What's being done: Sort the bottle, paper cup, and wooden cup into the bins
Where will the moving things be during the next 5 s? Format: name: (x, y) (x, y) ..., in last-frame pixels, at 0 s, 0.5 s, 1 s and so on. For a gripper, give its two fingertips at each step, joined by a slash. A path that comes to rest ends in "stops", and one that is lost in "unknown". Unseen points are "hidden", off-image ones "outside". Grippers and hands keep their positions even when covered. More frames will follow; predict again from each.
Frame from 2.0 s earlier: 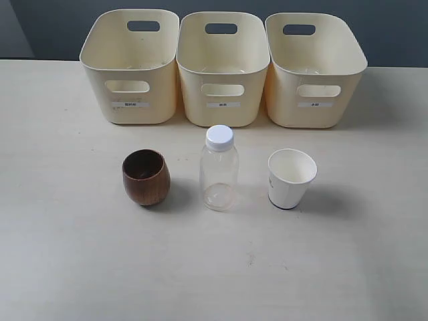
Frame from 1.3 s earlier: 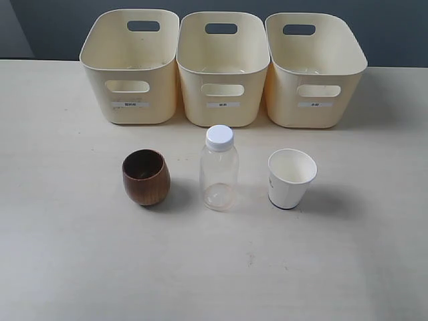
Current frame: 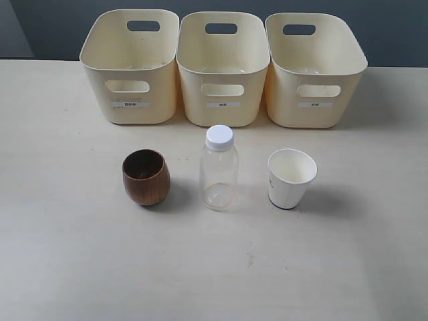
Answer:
robot's right gripper: outside outside outside (306, 29)/(306, 29) (215, 88)/(215, 88) (259, 136)/(259, 136) (278, 144)/(278, 143) (275, 172)/(297, 129) (278, 207)/(292, 163) (281, 218)/(290, 173) (290, 202)/(299, 159)

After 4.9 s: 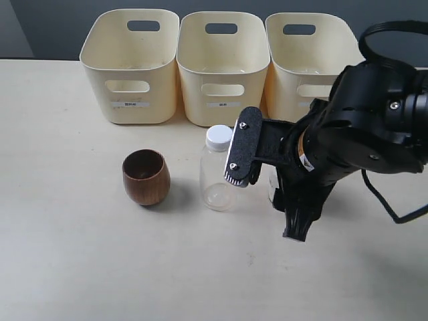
white paper cup: (292, 179) (292, 179) hidden hidden (284, 59) hidden hidden (243, 15) (228, 7) (222, 22) (221, 43)
robot's right gripper: (285, 204)/(292, 160) (282, 202)/(289, 161) (282, 199)/(284, 187) (295, 176)/(295, 175) (281, 67)/(282, 66) (262, 50)/(262, 49) (257, 29)/(258, 29) (248, 29)/(249, 28) (229, 11)/(229, 11) (222, 31)/(222, 31) (221, 40)/(221, 39)

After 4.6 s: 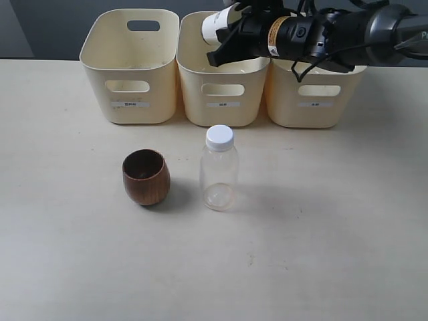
white paper cup: (221, 26) (221, 47) (220, 69) (220, 90) stops
robot's right gripper: (221, 35)/(221, 35) (220, 40)/(221, 39) (204, 43)/(232, 30) (165, 22)/(190, 11) (190, 97)/(213, 79) (215, 132)/(236, 109) (210, 139)/(231, 117) (211, 134)/(231, 110) (200, 133)/(220, 106) (203, 133)/(225, 106) (208, 146)/(230, 119)

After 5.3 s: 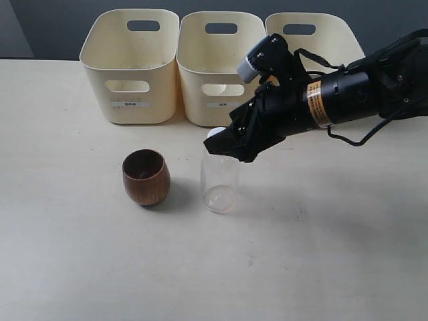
clear bottle with white cap: (220, 171) (222, 168) (221, 165) (210, 117) (203, 86) (185, 72) (173, 57) (172, 39) (176, 10) (160, 8) (157, 26)
robot's right gripper: (206, 147)/(229, 119) (209, 145)/(224, 127) (209, 147)/(222, 127) (198, 95)/(213, 71) (195, 69)/(211, 41) (174, 42)/(192, 14) (173, 35)/(192, 6) (173, 8)/outside outside outside (135, 7)/outside

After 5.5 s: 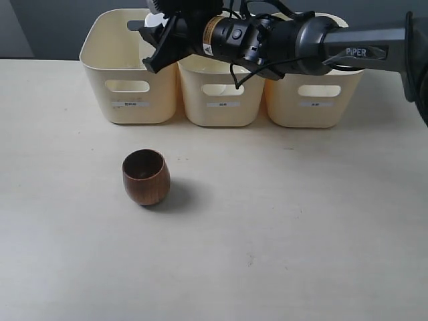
clear bottle with white cap: (155, 45) (139, 79) (132, 87) stops
brown wooden cup: (146, 177) (146, 177) (146, 177) (146, 177) (146, 177) (146, 177) (150, 173) (153, 169) (154, 153) (195, 81) (258, 5)
robot's right gripper: (144, 33)/(163, 15) (136, 35)/(159, 16) (97, 74)/(111, 39) (131, 145)/(141, 112) (130, 185)/(137, 151) (133, 187)/(140, 155) (137, 193)/(143, 161) (146, 197)/(151, 173) (153, 184)/(153, 180) (155, 101)/(156, 95) (296, 4)/outside

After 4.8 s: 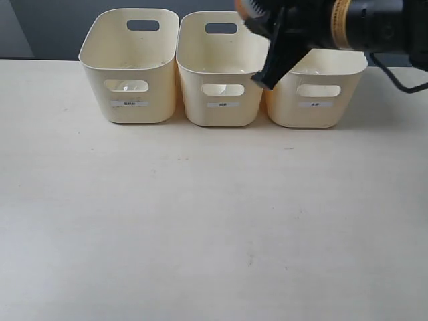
brown wooden cup: (258, 5) hidden (305, 11) (308, 34) (308, 50) (304, 60) (298, 68) (292, 73) stops
robot's right gripper: (251, 21)/(255, 15) outside (292, 22)/(297, 20) (292, 53)/(296, 52) (287, 60)/(303, 55) (282, 56)/(310, 47) (314, 5)/(324, 1) (393, 7)/(407, 3) outside outside outside

